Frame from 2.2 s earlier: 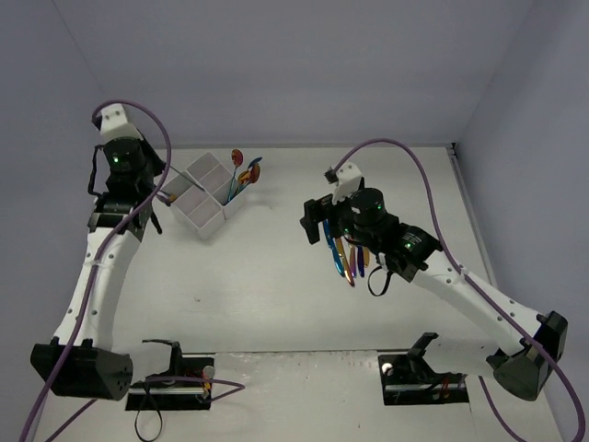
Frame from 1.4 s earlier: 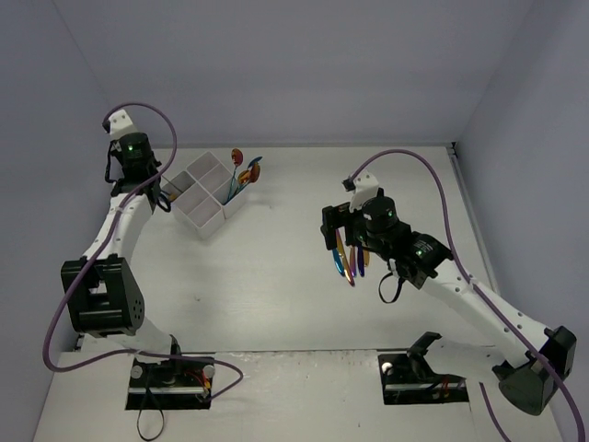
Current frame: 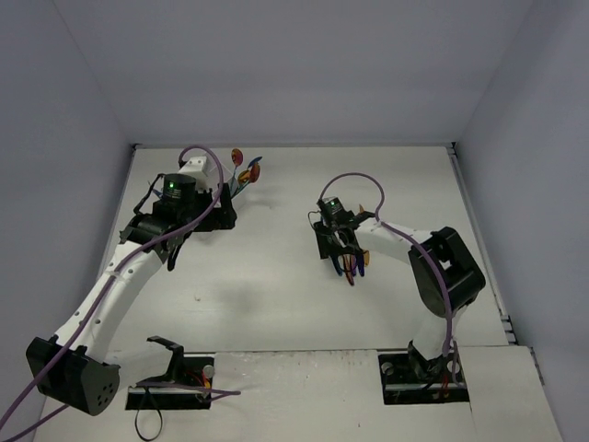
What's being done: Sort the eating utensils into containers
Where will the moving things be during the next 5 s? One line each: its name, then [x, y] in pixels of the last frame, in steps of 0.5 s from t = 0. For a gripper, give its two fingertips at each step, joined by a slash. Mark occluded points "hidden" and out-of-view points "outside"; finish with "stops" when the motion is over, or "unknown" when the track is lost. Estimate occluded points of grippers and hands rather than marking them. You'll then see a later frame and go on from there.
light blue knife: [330, 245] [326, 245] [322, 247] [317, 249] [288, 228] [284, 222] [269, 212] [221, 170] hidden hidden hidden
robot's left gripper: [203, 217]/[235, 215] [203, 218]/[235, 216] [203, 219]/[235, 218] [214, 222]/[244, 220] [245, 213]/[270, 210] [275, 210]/[282, 209] [271, 205]/[274, 205] [188, 132]/[192, 131] [194, 134]/[197, 133] [196, 151]/[200, 150] [189, 154]/[206, 152]
robot's right gripper: [323, 256]/[335, 254] [319, 254]/[329, 252] [320, 249]/[325, 248] [315, 254]/[319, 253] [289, 234]/[292, 231] [286, 229]/[289, 226] [277, 233]/[300, 217] [314, 229]/[345, 215] [319, 239]/[350, 226] [320, 244]/[352, 233] [321, 247]/[353, 239]

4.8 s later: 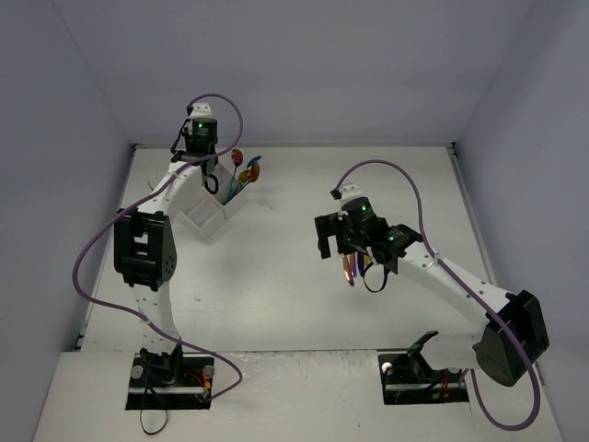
copper knife: [343, 255] [343, 255] [341, 255] [339, 256] [323, 263] [287, 249] [274, 246] hidden hidden hidden hidden
robot's left gripper: [196, 155]/[202, 154] [179, 141]/[203, 136] [180, 194]/[210, 188] [186, 233]/[215, 227] [212, 238]/[239, 233] [234, 234]/[259, 228] [255, 220]/[272, 215] [262, 214]/[265, 214] [212, 152]/[215, 151] [187, 117]/[191, 116] [200, 139]/[203, 139]
robot's right gripper: [320, 245]/[352, 236] [324, 251]/[355, 245] [333, 265]/[352, 261] [334, 260]/[343, 258] [330, 262]/[333, 261] [289, 260]/[292, 258] [274, 251]/[277, 249] [271, 248]/[279, 241] [298, 229]/[329, 216] [321, 237]/[354, 226] [329, 239]/[364, 231]

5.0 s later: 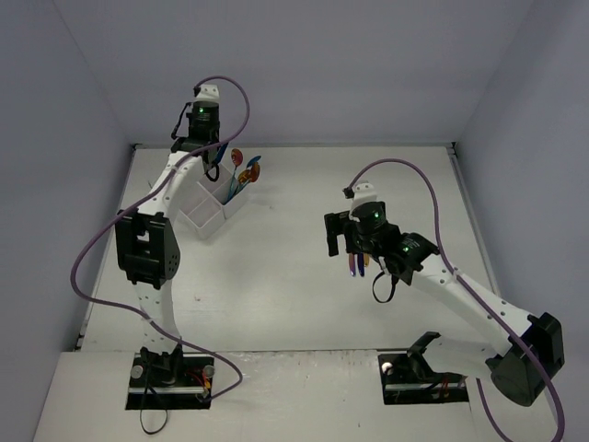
iridescent purple knife: [352, 245] [352, 245] [352, 245] [352, 245] [348, 244] [323, 250] [297, 232] [292, 227] [274, 211] [226, 162] hidden
robot's left gripper: [200, 137]/[203, 137] [200, 148]/[211, 148] [185, 155]/[212, 151] [196, 234]/[222, 227] [196, 235]/[222, 228] [227, 231]/[251, 226] [263, 222]/[284, 216] [286, 216]/[290, 215] [281, 209]/[283, 209] [203, 135]/[207, 135] [201, 138]/[204, 138]
robot's right gripper: [329, 239]/[363, 230] [334, 246]/[369, 241] [341, 255]/[365, 254] [343, 251]/[358, 251] [348, 247]/[352, 247] [327, 254]/[330, 253] [297, 238]/[300, 237] [292, 237]/[295, 235] [283, 239]/[308, 222] [324, 227]/[356, 216] [332, 240]/[365, 230]

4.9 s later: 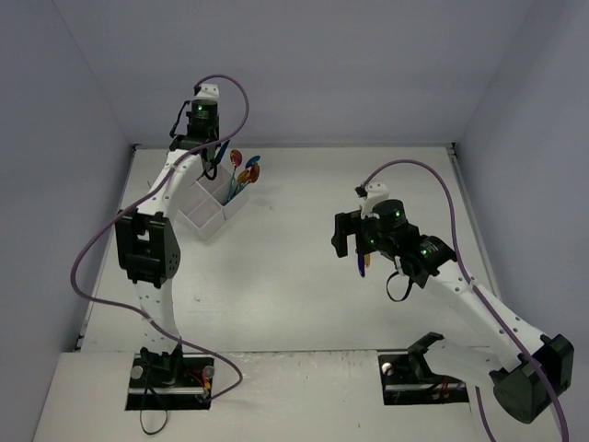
dark blue knife: [360, 245] [360, 245] [360, 245] [360, 245] [358, 245] [356, 244] [341, 247] [316, 238] [294, 225] [294, 221] [243, 176]
robot's left gripper: [200, 136]/[203, 136] [202, 152]/[208, 152] [182, 141]/[211, 140] [191, 191]/[221, 185] [194, 207]/[222, 201] [196, 214]/[224, 207] [209, 216]/[236, 211] [251, 224]/[276, 220] [274, 207]/[294, 204] [290, 207]/[292, 207] [243, 167]/[246, 167]
robot's right gripper: [332, 240]/[365, 230] [336, 243]/[369, 236] [340, 251]/[371, 250] [350, 251]/[363, 251] [353, 252]/[364, 252] [354, 251]/[362, 251] [348, 247]/[353, 247] [304, 242]/[308, 240] [296, 233]/[300, 231] [294, 234]/[300, 229] [308, 222]/[338, 209]

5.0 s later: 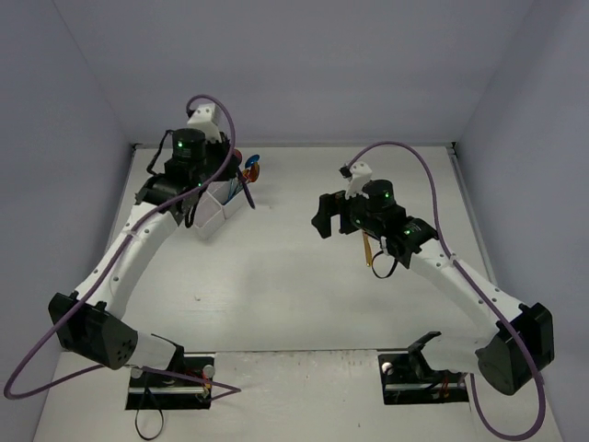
dark blue knife: [239, 173] [206, 133] hidden [213, 157] [213, 157] [213, 157] [213, 157] [213, 157] [213, 157] [213, 157] hidden
gold knife: [365, 236] [365, 236] [365, 236] [365, 236] [365, 236] [362, 234] [333, 238] [285, 227] [276, 224] [267, 215] [219, 162]
robot's left gripper: [236, 162]/[239, 161] [190, 128]/[193, 128] [197, 147]/[201, 146] [188, 148]/[211, 146] [181, 178]/[210, 174] [197, 230]/[224, 224] [211, 232]/[237, 227] [248, 221]/[271, 215] [265, 210]/[274, 208] [265, 200]/[268, 199] [191, 127]/[195, 127]
robot's right gripper: [312, 221]/[342, 210] [323, 233]/[354, 223] [332, 235]/[364, 226] [345, 235]/[379, 232] [350, 241]/[377, 240] [356, 239]/[371, 239] [342, 241]/[345, 241] [288, 229]/[291, 227] [275, 227]/[278, 225] [264, 229]/[289, 212] [314, 231]/[346, 219]

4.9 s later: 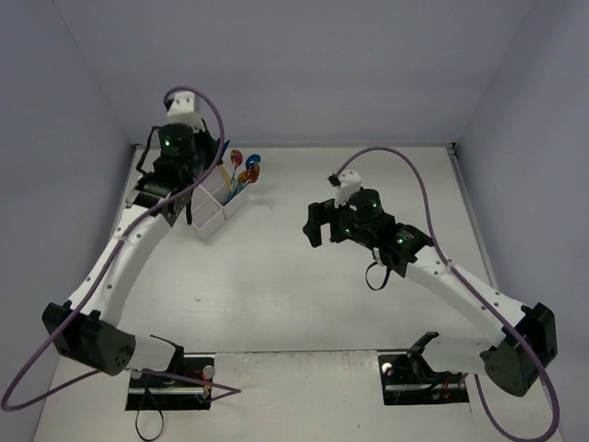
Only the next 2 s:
robot's left gripper: [213, 144]/[216, 143] [192, 121]/[195, 121] [198, 155]/[205, 155] [172, 133]/[204, 131] [118, 200]/[162, 194]
robot's right gripper: [303, 229]/[334, 216] [326, 238]/[359, 227] [333, 241]/[366, 231] [341, 234]/[377, 226] [392, 206]/[436, 204]

